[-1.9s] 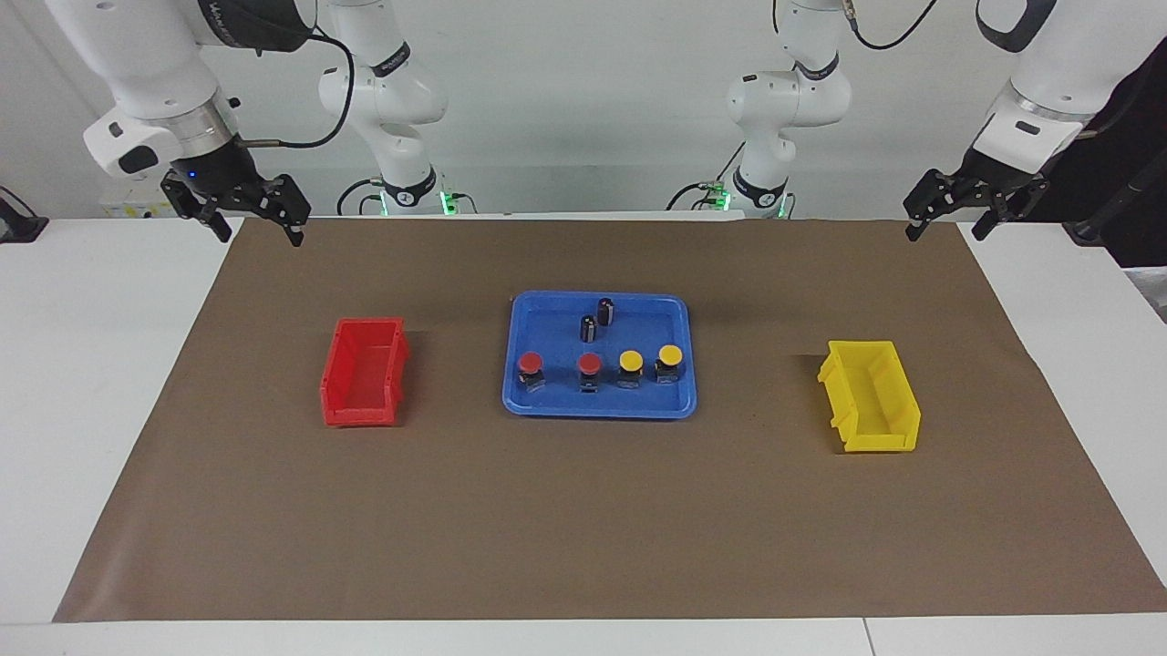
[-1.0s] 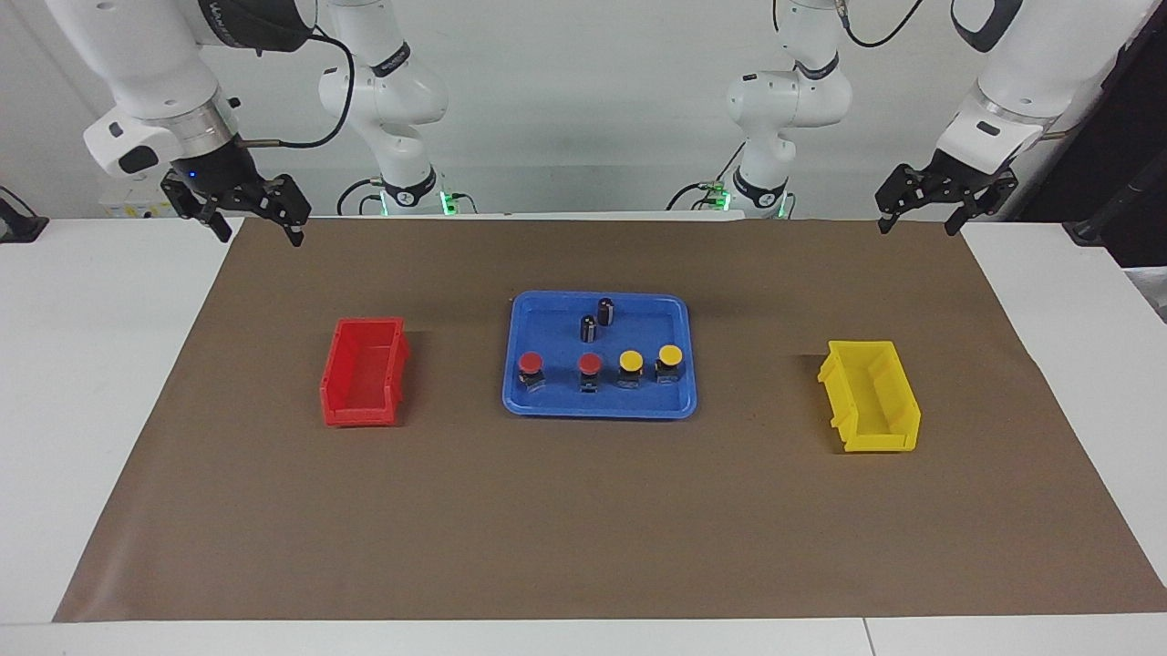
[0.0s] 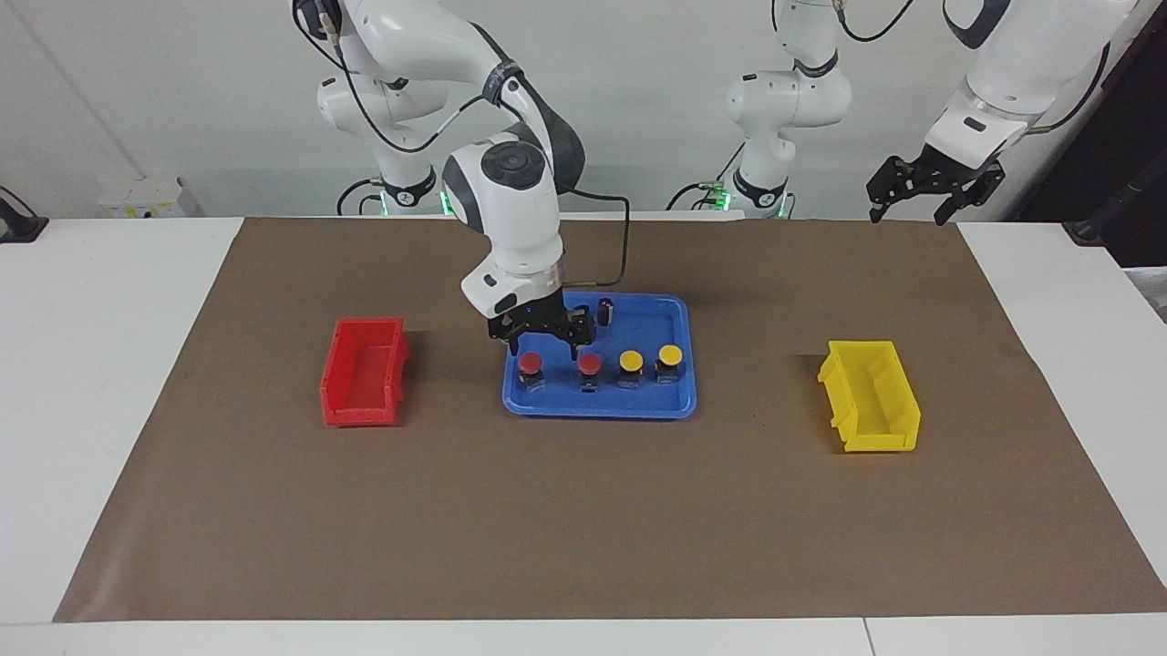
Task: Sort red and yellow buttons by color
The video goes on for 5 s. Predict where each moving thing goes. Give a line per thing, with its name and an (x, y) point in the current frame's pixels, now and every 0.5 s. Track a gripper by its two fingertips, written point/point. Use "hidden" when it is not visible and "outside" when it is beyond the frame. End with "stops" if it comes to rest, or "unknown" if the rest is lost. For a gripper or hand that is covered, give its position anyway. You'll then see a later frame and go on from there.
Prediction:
red button: (531, 370) (531, 370) (531, 370) (510, 366) (430, 349) (370, 338) (353, 339) (365, 344) stops
yellow button: (669, 363) (669, 363) (669, 363) (669, 363) (669, 363) (669, 363) (669, 363) (669, 363) (669, 363) (768, 346) (877, 359)
robot's left gripper: (878, 218)/(938, 219) (883, 221)/(944, 221) (884, 215)/(946, 216) (889, 222)/(950, 223) (866, 239)/(927, 240) (699, 328)/(752, 325) (655, 359)/(699, 356) (649, 358)/(690, 355) (658, 361)/(679, 358) (724, 332)/(747, 329) (891, 351)/(915, 348)
robot's right gripper: (517, 353)/(571, 357) (503, 360)/(553, 361) (506, 367)/(546, 366) (514, 368)/(545, 368) (481, 358)/(506, 358) (331, 329)/(356, 328) (340, 336)/(363, 335) (352, 341)/(374, 340) (350, 342)/(381, 340) (391, 322)/(433, 319) (568, 357)/(607, 358)

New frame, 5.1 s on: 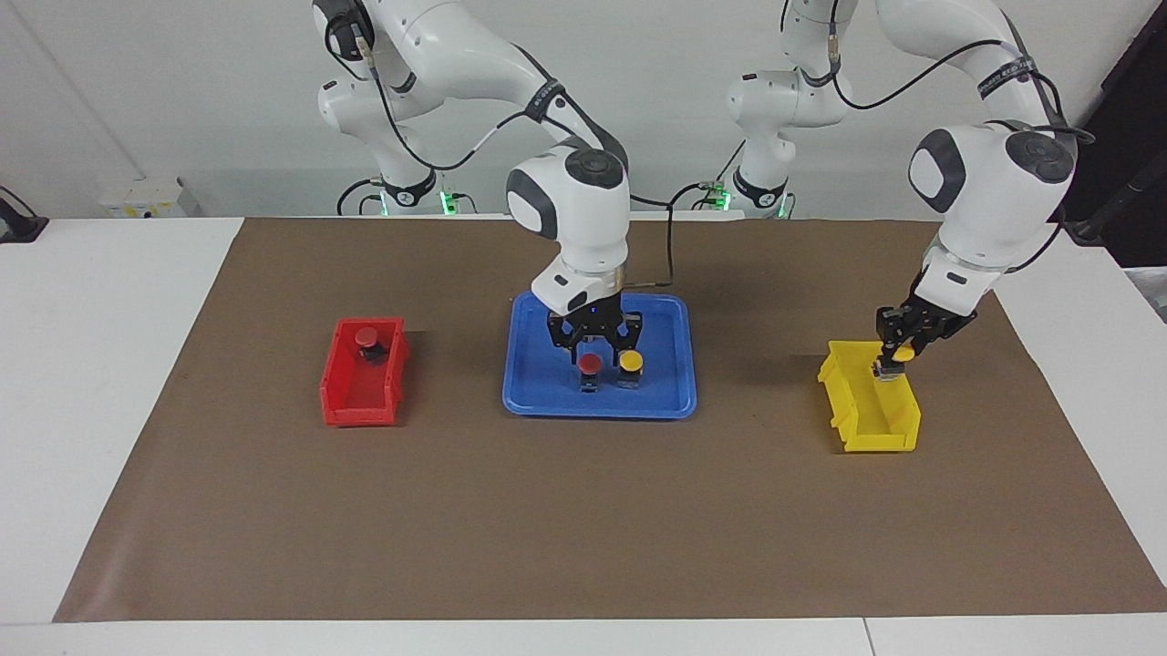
red button: (589, 372) (589, 372) (589, 372) (513, 365) (361, 350) (346, 363) (360, 372) stops
yellow button: (893, 363) (879, 376) (869, 379) stops
yellow button: (629, 368) (629, 368) (629, 368) (629, 368) (629, 368) (629, 368) (629, 368) (635, 364) (701, 345) (861, 367) (897, 387)
robot's left gripper: (890, 354)/(913, 352) (877, 370)/(899, 368) (863, 374)/(884, 372) (857, 373)/(885, 370) (818, 349)/(872, 342) (628, 338)/(677, 327) (612, 368)/(654, 356) (618, 368)/(638, 362) (686, 341)/(710, 334) (857, 358)/(881, 354) (894, 383)/(915, 377)
robot's right gripper: (575, 362)/(613, 364) (576, 371)/(611, 372) (578, 371)/(602, 372) (523, 365)/(548, 368) (329, 344)/(356, 344) (335, 362)/(360, 362) (348, 369)/(372, 369) (350, 372)/(374, 372) (333, 365)/(372, 364) (284, 302)/(347, 301) (231, 233)/(296, 236)

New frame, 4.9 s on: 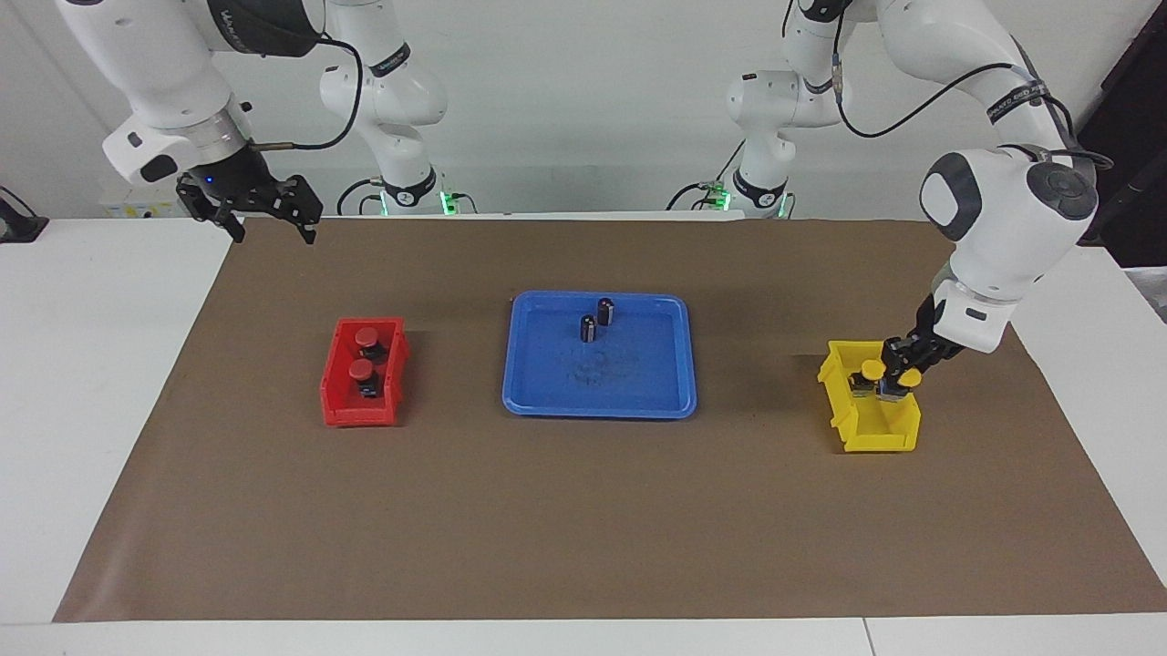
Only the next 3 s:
yellow button: (899, 384) (886, 402) (878, 415) stops
robot's left gripper: (894, 381)/(915, 375) (881, 398)/(899, 390) (872, 411)/(890, 404) (869, 416)/(895, 405) (879, 390)/(914, 383) (896, 297)/(956, 293) (905, 250)/(969, 250)

